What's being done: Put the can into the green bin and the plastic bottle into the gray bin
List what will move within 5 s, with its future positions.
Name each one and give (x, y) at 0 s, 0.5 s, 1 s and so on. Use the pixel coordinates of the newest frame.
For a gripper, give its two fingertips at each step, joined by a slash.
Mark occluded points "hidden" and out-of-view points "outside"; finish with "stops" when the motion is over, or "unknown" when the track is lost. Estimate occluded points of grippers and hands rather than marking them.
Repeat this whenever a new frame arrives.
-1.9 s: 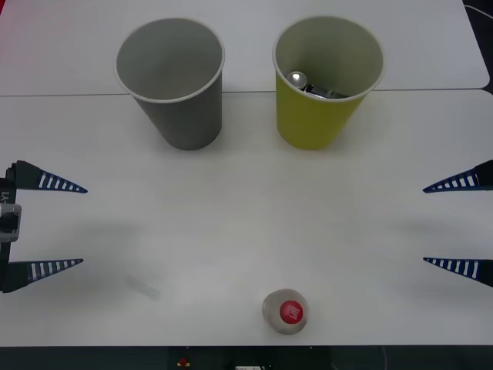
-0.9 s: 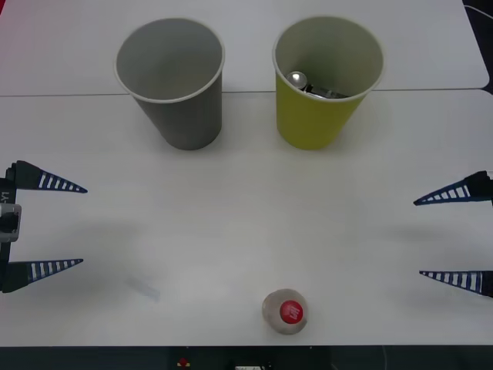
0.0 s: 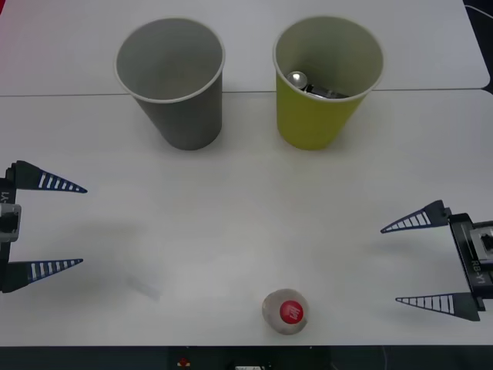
plastic bottle with red cap: (286, 311) (286, 311) (286, 311) (286, 311) (286, 311) (287, 311) (292, 300) (303, 281) (317, 254) (328, 227) (319, 187)
robot's right gripper: (400, 297)/(385, 234) (372, 314)/(359, 251) (335, 333)/(325, 269) (299, 342)/(293, 279) (281, 345)/(278, 281) (280, 325)/(279, 300) (281, 312)/(281, 301) (296, 291)/(296, 279) (310, 260)/(311, 250) (320, 233)/(323, 224) (320, 201)/(325, 193)

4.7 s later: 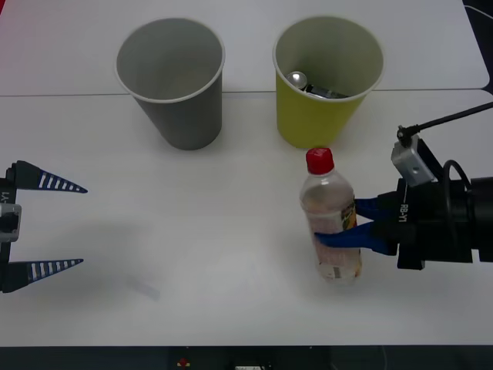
plastic bottle with red cap: (331, 218) (313, 172) (296, 126) (275, 81) (217, 54) (158, 27) (155, 43) (157, 63) (170, 74) (177, 78) (180, 79)
robot's right gripper: (321, 223)/(325, 215) (321, 191)/(325, 183) (312, 149)/(316, 139) (264, 84)/(268, 75) (197, 30)/(203, 23) (141, 20)/(149, 14) (137, 29)/(144, 23) (121, 42)/(151, 12) (121, 38)/(160, 1) (161, 27)/outside (225, 53)/(252, 2)

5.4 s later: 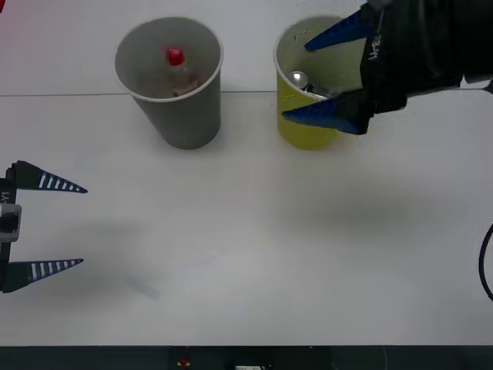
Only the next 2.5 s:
robot's right gripper: (295, 114)/(315, 52) (370, 172)/(380, 102) (415, 211)/(421, 140) (442, 230)/(442, 162) (453, 237)/(452, 170) (455, 243)/(450, 176)

